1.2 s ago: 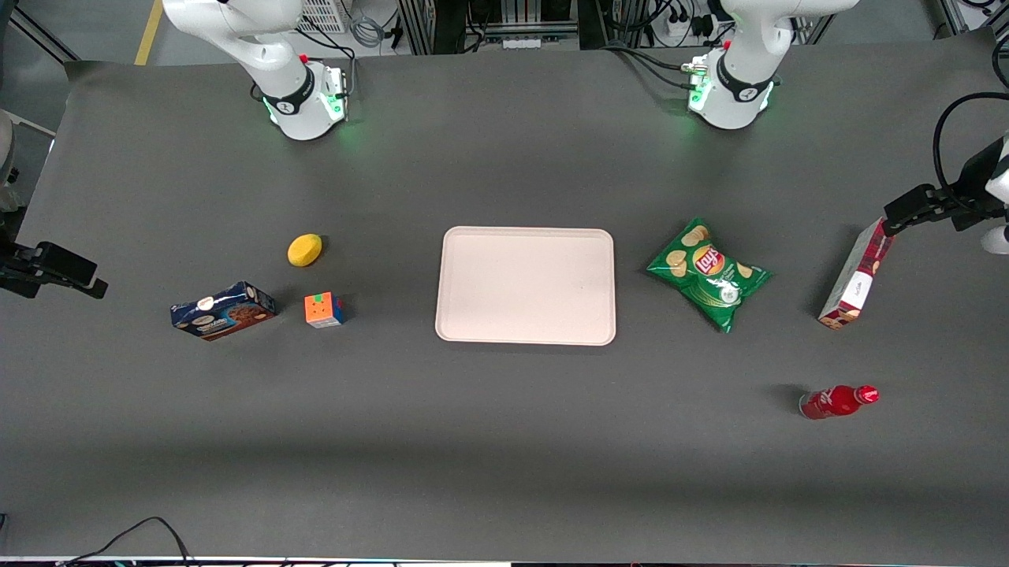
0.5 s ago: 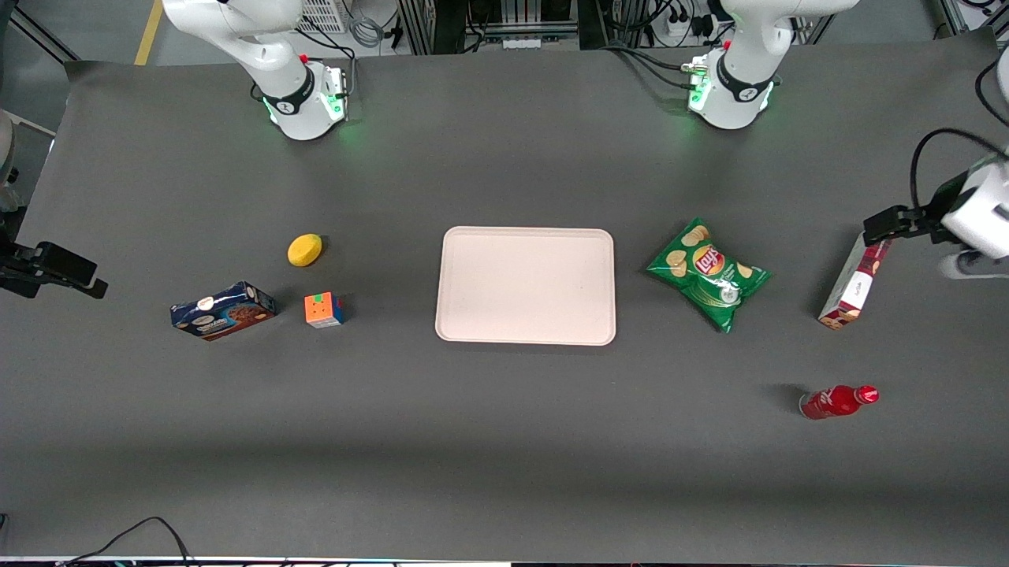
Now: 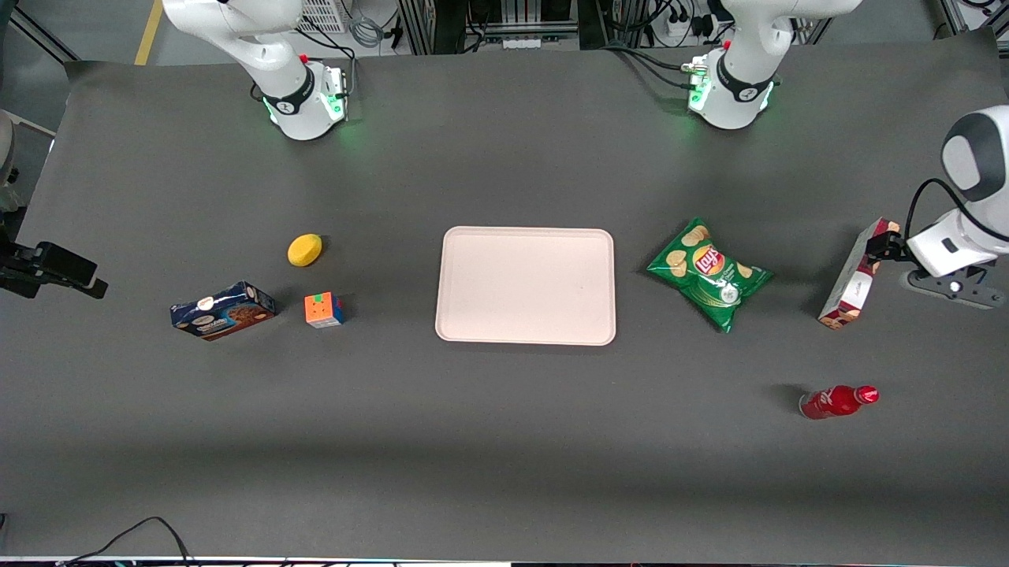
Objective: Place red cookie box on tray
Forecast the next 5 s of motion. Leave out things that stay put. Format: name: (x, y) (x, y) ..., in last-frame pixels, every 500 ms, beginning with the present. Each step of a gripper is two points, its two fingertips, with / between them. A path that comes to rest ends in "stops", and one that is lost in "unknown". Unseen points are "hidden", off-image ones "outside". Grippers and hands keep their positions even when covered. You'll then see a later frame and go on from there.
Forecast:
red cookie box: (856, 274) (856, 274) (856, 274) (859, 274) (861, 274) (790, 272) (663, 266) (631, 273) (600, 281) (592, 283) (591, 283)
gripper: (872, 259)/(925, 272) (855, 260)/(899, 281) (841, 258)/(879, 279) (849, 268)/(859, 273) (861, 273)/(867, 276) (806, 277)/(812, 279) (648, 271)/(655, 271) (605, 282)/(611, 282) (594, 282)/(599, 282) (588, 282)/(596, 283) (591, 299)/(631, 298)

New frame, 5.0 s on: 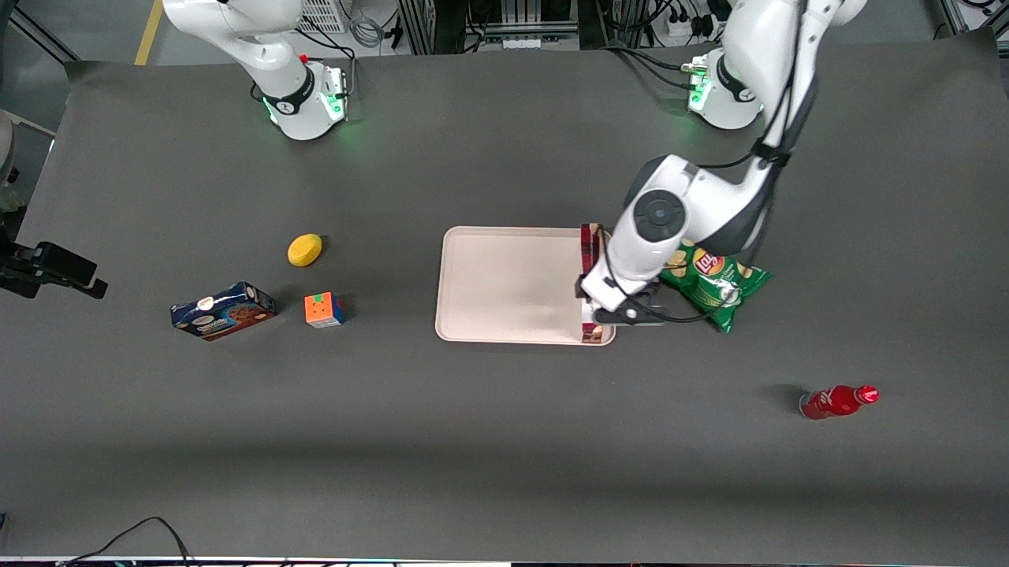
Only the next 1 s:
gripper: (591, 299)/(631, 298) (721, 300)/(775, 295) (842, 246)/(905, 243)

